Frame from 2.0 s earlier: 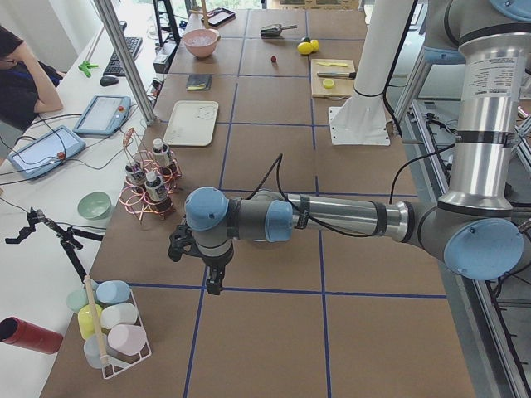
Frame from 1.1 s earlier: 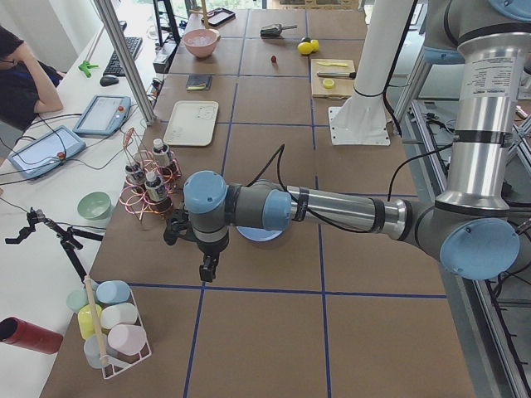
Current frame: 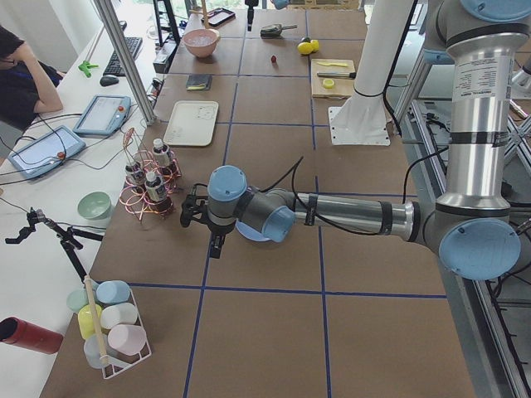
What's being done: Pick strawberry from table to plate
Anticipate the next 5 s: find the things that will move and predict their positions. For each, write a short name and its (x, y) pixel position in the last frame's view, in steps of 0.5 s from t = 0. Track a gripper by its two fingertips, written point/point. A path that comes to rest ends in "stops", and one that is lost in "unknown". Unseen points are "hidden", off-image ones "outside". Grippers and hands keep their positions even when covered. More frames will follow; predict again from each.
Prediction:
blue plate: (261, 221) (261, 221) (261, 221) (260, 220) (259, 218) (257, 216) (255, 183) (253, 150) (253, 122) (264, 119) (266, 119)
robot's left gripper: (216, 252)/(222, 226) (240, 246)/(242, 222) (253, 245)/(254, 222) (256, 248)/(256, 228) (256, 245)/(256, 235) (256, 240)/(256, 238) (257, 212)/(257, 211) (245, 165)/(245, 164) (261, 136)/(261, 135) (272, 133)/(271, 132) (275, 134)/(273, 128)
robot's right gripper: (248, 28)/(248, 24) (249, 31)/(249, 26) (251, 29)/(251, 24) (252, 28)/(252, 23) (253, 28)/(253, 23) (253, 28)/(253, 23) (254, 27)/(254, 22) (255, 27)/(255, 22) (258, 28)/(258, 23) stops

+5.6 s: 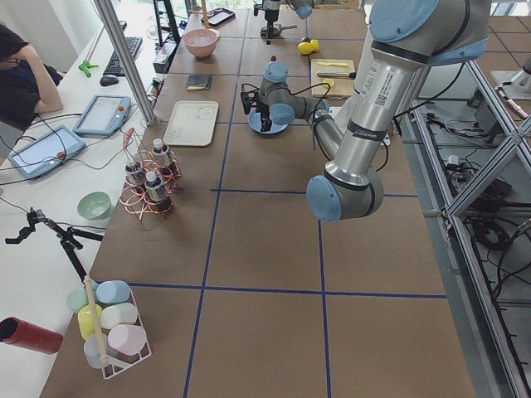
red strawberry: (274, 59) (274, 59) (274, 59) (274, 59) (274, 59) (272, 55) (271, 68) (269, 89) (268, 110) (268, 119) (268, 120)
robot's left gripper: (263, 132)/(259, 114) (253, 133)/(251, 115) (250, 140)/(248, 122) (250, 143)/(249, 125) (250, 144)/(249, 126) (243, 145)/(242, 127) (225, 165)/(229, 147) (208, 192)/(217, 175) (203, 200)/(213, 182) stops
robot's right gripper: (266, 42)/(266, 34) (271, 53)/(270, 45) (272, 58)/(271, 50) (272, 59)/(271, 52) (271, 58)/(271, 55) (270, 54)/(270, 51) (260, 58)/(260, 55) (263, 89)/(263, 85) (266, 116)/(266, 112) stops

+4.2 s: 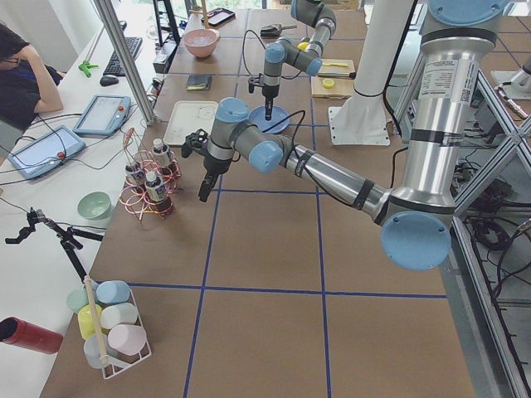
robot's left gripper: (203, 200)/(213, 182) (203, 202)/(213, 184) (203, 202)/(213, 184) (201, 204)/(211, 186) (201, 223)/(213, 203) (205, 263)/(218, 237) (223, 289)/(233, 259) (230, 293)/(238, 263) stops
robot's right gripper: (266, 118)/(266, 114) (265, 119)/(265, 115) (266, 121)/(266, 113) (263, 113)/(264, 102) (249, 77)/(249, 66) (239, 36)/(237, 28) (248, 10)/(245, 3) (258, 3)/outside outside stops

